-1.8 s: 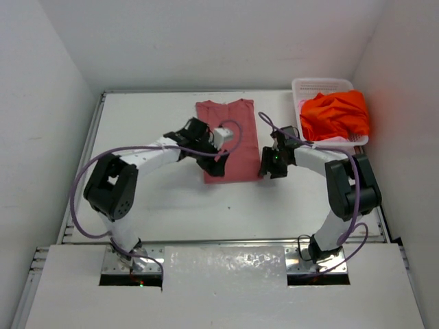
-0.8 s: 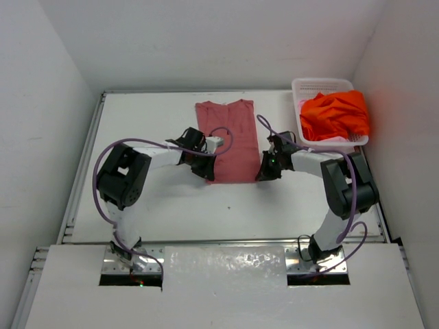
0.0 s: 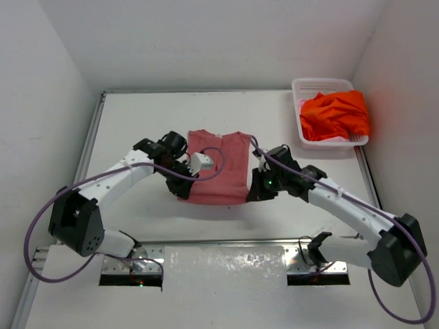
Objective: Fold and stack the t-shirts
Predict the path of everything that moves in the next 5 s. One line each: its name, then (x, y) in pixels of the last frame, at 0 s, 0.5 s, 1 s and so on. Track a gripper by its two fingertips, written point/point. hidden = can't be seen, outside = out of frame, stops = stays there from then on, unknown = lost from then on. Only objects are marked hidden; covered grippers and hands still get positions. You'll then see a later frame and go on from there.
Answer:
dusty red t-shirt: (216, 169) (215, 168) (214, 167) (214, 168) (215, 166) (212, 157) (212, 154) (212, 153) (211, 150) (211, 146) (211, 145)
robot's left gripper: (187, 196)/(187, 197) (188, 163)/(189, 165) (189, 159)/(190, 160) (185, 177)/(186, 178) (192, 154)/(192, 155) (192, 139)/(193, 139) (179, 116)/(189, 116) (183, 121)/(187, 122) (197, 136)/(201, 137) (187, 124)/(195, 125) (166, 119)/(184, 119)
robot's right gripper: (248, 198)/(249, 198) (243, 164)/(244, 164) (245, 158)/(246, 158) (245, 178)/(246, 178) (244, 153)/(245, 153) (242, 141)/(242, 141) (246, 127)/(253, 130) (256, 125)/(256, 125) (238, 142)/(238, 142) (242, 131)/(243, 131) (252, 123)/(254, 124)

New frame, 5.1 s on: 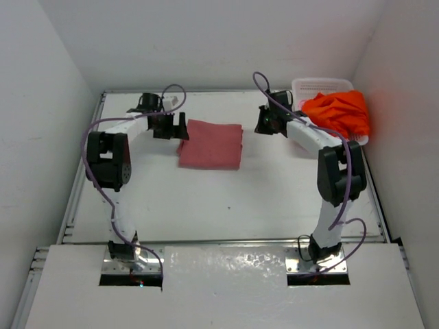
dusty red t-shirt: (211, 145) (212, 145) (179, 131) (140, 114) (129, 107) (125, 106) stops
orange t-shirt: (334, 115) (334, 115) (334, 115) (334, 115) (334, 115) (334, 115) (334, 115) (333, 115) (344, 86) (254, 134) (228, 152)
robot's left gripper: (171, 138)/(190, 138) (191, 146)/(194, 146) (169, 132)/(170, 132) (119, 116)/(121, 116) (104, 104)/(106, 104) (88, 102)/(110, 103) (80, 86)/(105, 89) (129, 107)/(150, 114) (123, 96)/(146, 100) (93, 94)/(116, 95) (106, 140)/(126, 143)
robot's right gripper: (256, 130)/(258, 131) (261, 141)/(263, 142) (265, 140)/(267, 140) (269, 140)/(271, 140) (271, 141)/(273, 141) (270, 131)/(277, 131) (312, 94)/(334, 98) (330, 114)/(331, 114) (370, 41)/(371, 41) (249, 92)/(259, 90) (239, 161)/(240, 160)

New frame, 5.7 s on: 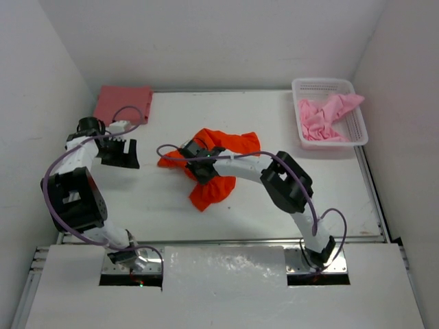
orange t-shirt: (213, 163) (195, 175) (215, 183) (248, 191) (247, 191) (246, 191) (206, 185) (201, 191) (211, 195) (211, 195) (209, 191)
robot's left gripper: (122, 164)/(139, 167) (114, 150)/(132, 152) (102, 126)/(122, 130) (127, 142)/(144, 148) (132, 158)/(148, 163) (130, 158)/(146, 163) (126, 144)/(143, 150) (165, 153)/(177, 164) (211, 178)/(214, 196) (225, 190)/(225, 205) (211, 165)/(212, 166)
robot's right gripper: (203, 180)/(205, 179) (175, 137)/(175, 136) (254, 133)/(255, 133) (267, 151)/(290, 144) (220, 207)/(228, 189) (203, 209)/(203, 207) (183, 155)/(184, 153) (216, 197)/(220, 192) (232, 196)/(245, 192) (247, 198)/(259, 196) (232, 216)/(245, 212)

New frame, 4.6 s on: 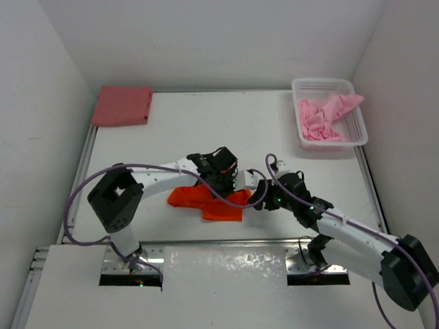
orange t-shirt: (211, 195) (209, 190) (205, 168) (191, 79) (169, 104) (171, 132) (168, 143) (171, 144) (183, 152) (203, 153) (200, 97)
robot's left gripper: (226, 195)/(226, 197) (212, 165)/(213, 166) (177, 137)/(179, 138) (109, 25)/(111, 25) (145, 90)/(147, 90) (152, 161)/(153, 161) (141, 166)/(143, 166) (140, 163)/(142, 164) (137, 165)/(138, 165) (145, 175)/(147, 175) (128, 32)/(130, 33)
robot's right gripper: (248, 200)/(260, 198) (228, 213)/(240, 210) (241, 190)/(242, 190) (291, 36)/(292, 36) (265, 93)/(266, 93) (229, 155)/(249, 151) (206, 145)/(223, 141) (208, 141)/(210, 141) (248, 160)/(248, 160) (258, 185)/(259, 185) (271, 60)/(271, 60)

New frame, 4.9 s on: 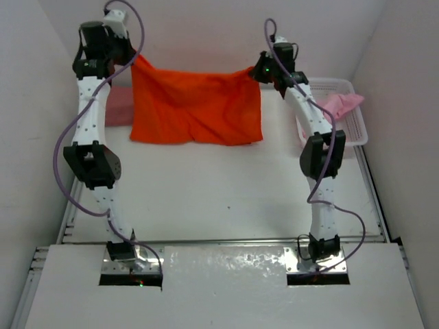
orange t-shirt: (195, 106) (215, 70) (216, 123) (218, 163) (217, 160) (217, 157) (219, 153) (219, 153) (218, 152) (217, 152) (216, 162)
robot's left gripper: (135, 53)/(137, 53) (137, 65)/(139, 66) (146, 172)/(148, 172) (141, 186)/(142, 186) (146, 175)/(148, 175) (136, 159)/(143, 160) (135, 149)/(146, 156) (142, 142)/(155, 158) (131, 144)/(150, 153) (137, 169)/(155, 172) (144, 182)/(145, 182)
robot's right gripper: (251, 74)/(252, 74) (282, 61)/(282, 61) (273, 190)/(273, 190) (273, 197)/(274, 197) (274, 186)/(275, 186) (273, 178)/(274, 178) (271, 166)/(272, 166) (271, 166)/(272, 166) (279, 168)/(298, 167) (275, 181)/(290, 184) (282, 195)/(283, 196)

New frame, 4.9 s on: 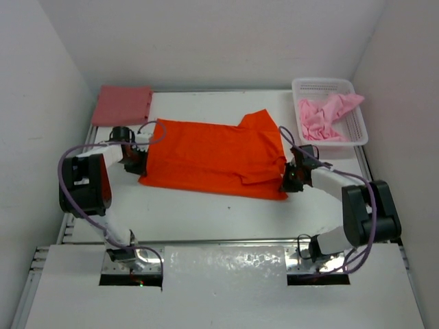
orange t-shirt: (216, 157) (216, 186) (216, 186) (216, 186) (216, 187) (215, 191) (214, 197) (213, 197) (209, 189) (209, 194) (210, 199)
robot's left gripper: (145, 175)/(147, 175) (125, 210)/(142, 218) (127, 140)/(144, 144) (138, 148)/(155, 148) (151, 148)/(154, 148) (148, 152)/(150, 152) (147, 179)/(148, 180) (144, 176)/(145, 177) (143, 160)/(144, 160) (144, 161)/(145, 162) (144, 182)/(146, 183)
robot's right gripper: (280, 190)/(281, 190) (280, 214)/(300, 220) (260, 125)/(279, 124) (252, 132)/(270, 132) (257, 135)/(260, 135) (266, 154)/(267, 155) (276, 185)/(276, 185) (277, 185)/(278, 185) (273, 175)/(274, 175) (274, 174)/(274, 174) (273, 197)/(273, 197)

